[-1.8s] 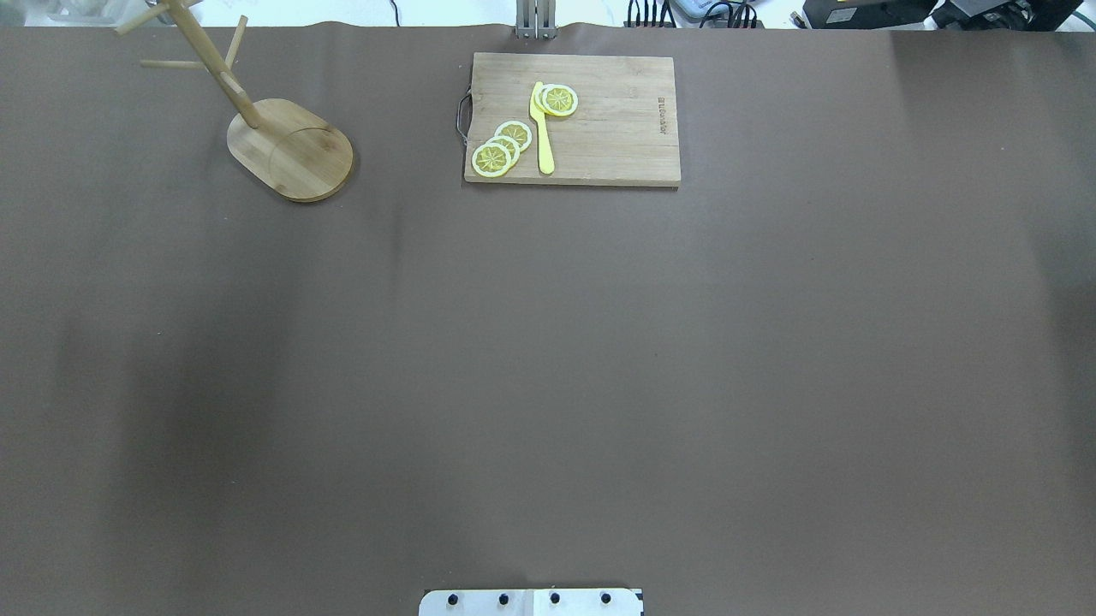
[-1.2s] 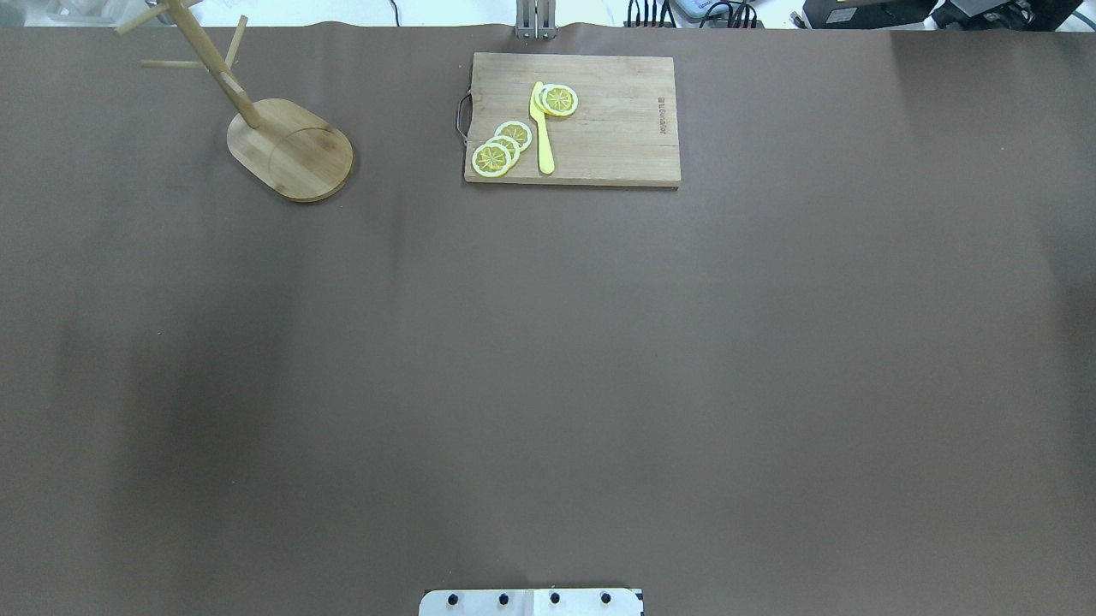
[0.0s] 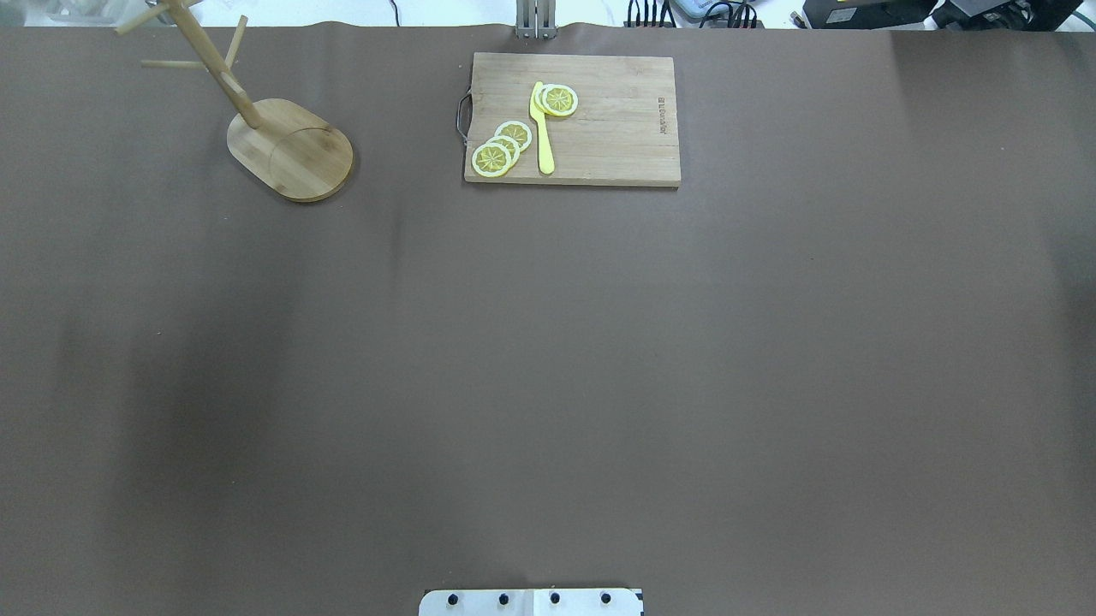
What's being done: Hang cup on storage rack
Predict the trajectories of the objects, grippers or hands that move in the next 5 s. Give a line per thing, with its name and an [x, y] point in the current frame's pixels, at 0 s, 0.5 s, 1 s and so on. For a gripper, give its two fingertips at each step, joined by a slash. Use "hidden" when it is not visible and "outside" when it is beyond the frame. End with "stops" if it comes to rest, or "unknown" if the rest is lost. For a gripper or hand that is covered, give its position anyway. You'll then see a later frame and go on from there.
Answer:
blue mug: hidden hidden hidden [1094, 245] [1088, 176] [1050, 132] [941, 124] [820, 141] [735, 177] [665, 202] [597, 221]
robot's right gripper: outside outside outside outside outside outside [995, 127]/[998, 129] [854, 148]/[856, 150] [763, 195]/[765, 197] [685, 223]/[687, 226] [615, 241]/[616, 244]

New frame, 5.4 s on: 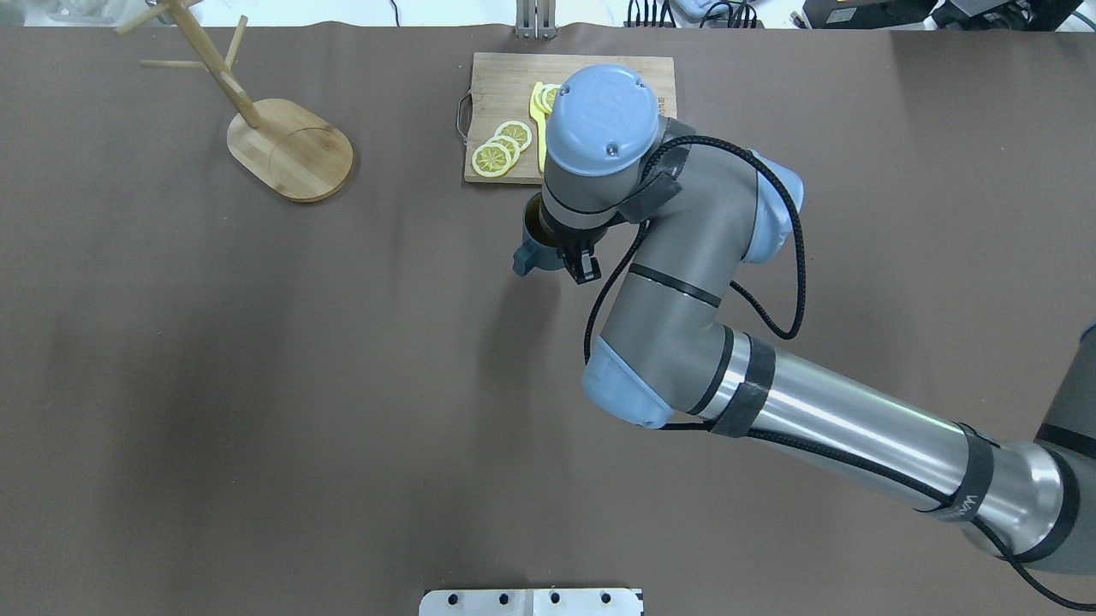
blue mug: [548, 233] [511, 232] [516, 240] [517, 249] [516, 257] [519, 266] stops
robot's left gripper: outside outside outside outside outside outside outside outside outside outside outside/[43, 89]
robot's right gripper: [568, 250]/[569, 253] [526, 250]/[527, 252] [534, 258]/[535, 260] [535, 265]/[535, 267] [533, 272]/[534, 275] [533, 276]/[533, 280] [526, 254]/[537, 300] [527, 237]/[544, 299] [603, 205]/[629, 267] [713, 173]/[752, 232] [799, 166]/[852, 218]

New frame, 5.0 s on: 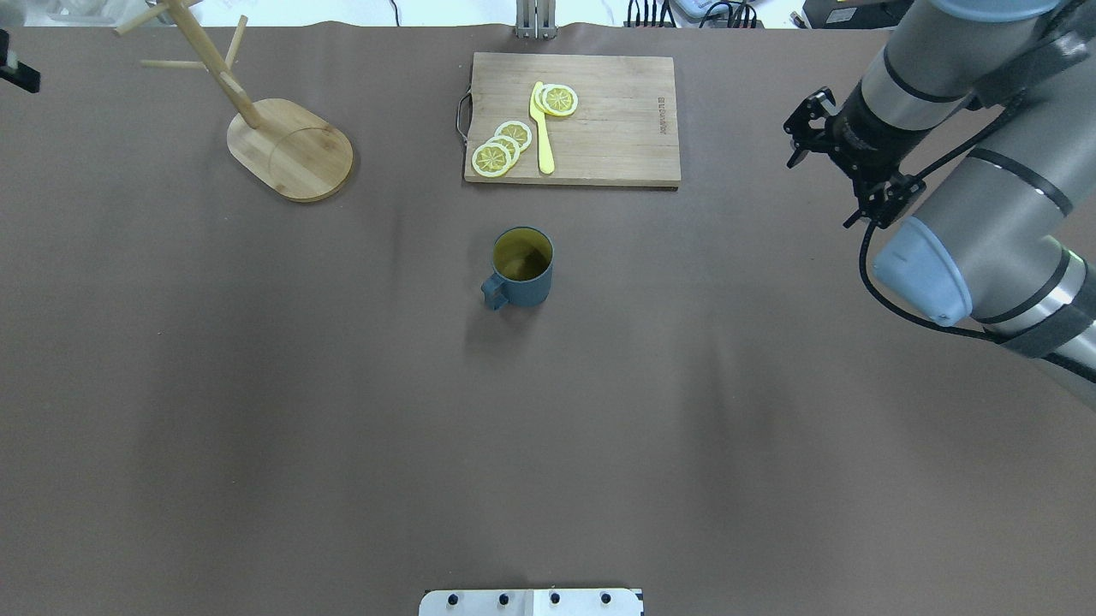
blue mug: [521, 269] [521, 269] [521, 269] [521, 269] [521, 269] [521, 269] [521, 269] [521, 269] [521, 269] [522, 262] [533, 249]
robot's left gripper: outside/[38, 88] [139, 119]/[206, 113] [315, 162]/[370, 178] [385, 200]/[434, 224] [459, 281]/[504, 313] [468, 285]/[511, 323] [463, 274]/[506, 313] [470, 271]/[509, 305] [480, 273]/[511, 300] [497, 280]/[507, 289] [508, 269]/[519, 278]
robot's right gripper: [797, 166]/[849, 218] [865, 174]/[937, 207] [893, 165]/[969, 188] [887, 164]/[963, 186] [876, 164]/[951, 186] [870, 166]/[944, 187] [866, 169]/[940, 190] stops

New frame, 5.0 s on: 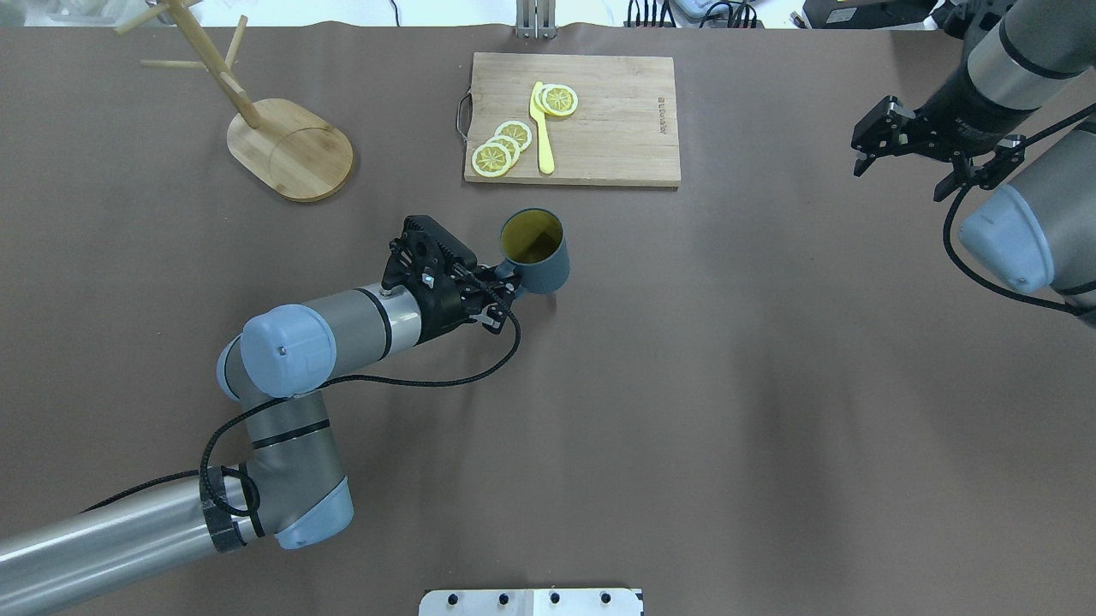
blue mug: [534, 252] [484, 174] [434, 97] [377, 56] [326, 10] [290, 0] [298, 0] [298, 0] [275, 0] [258, 0] [253, 0]
robot's left gripper: [508, 270]/[518, 279] [507, 222]/[518, 227] [420, 125]/[430, 123] [351, 90]/[358, 81] [314, 35]/[313, 20] [273, 3]/outside [296, 13]/outside [297, 14]/outside [272, 4]/outside [259, 7]/outside [248, 13]/outside
robot's right gripper: [860, 169]/[934, 191] [852, 164]/[927, 186] [844, 159]/[918, 180] [839, 159]/[914, 180] [836, 157]/[911, 179] [829, 149]/[903, 172] stops

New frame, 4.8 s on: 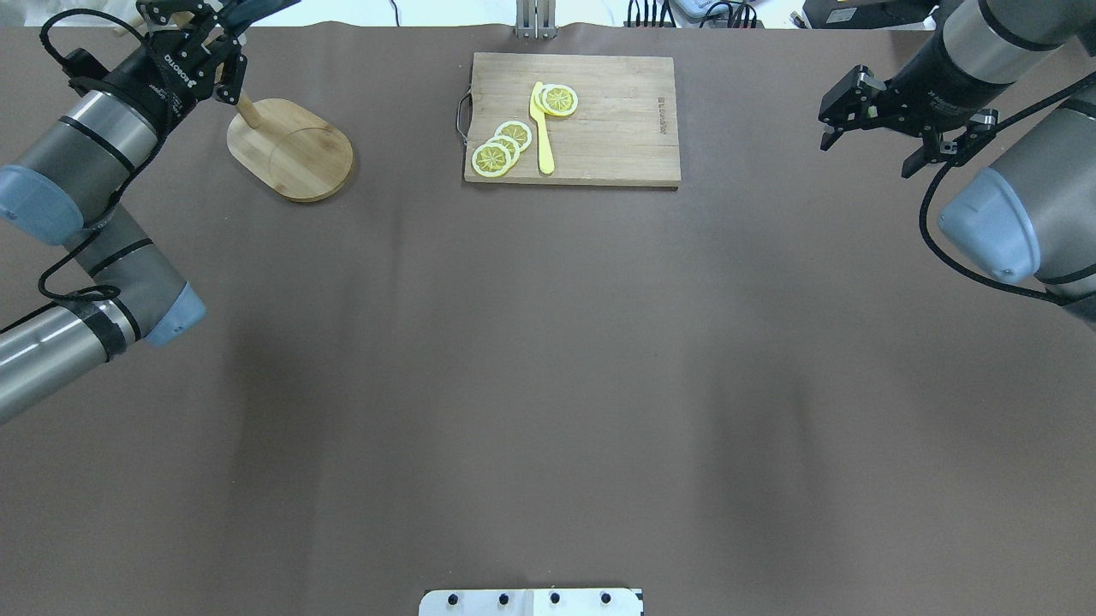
blue mug: [255, 0] [249, 0] [244, 0] [240, 1] [235, 3] stops
robot's left gripper: [251, 12]/outside [244, 16]/[233, 1] [240, 21]/[229, 7] [237, 24]/[226, 9] [234, 26]/[223, 12] [232, 38]/[215, 14] [233, 53]/outside [172, 78]/[115, 9] [24, 47]/outside outside outside
robot's right gripper: [826, 144]/[901, 167] [824, 144]/[900, 167] [824, 144]/[899, 167] [823, 144]/[898, 167] [823, 145]/[898, 168] [822, 145]/[898, 168] [822, 145]/[898, 168] [822, 145]/[897, 168] [824, 146]/[900, 169] [840, 150]/[916, 173] [924, 150]/[1004, 162]

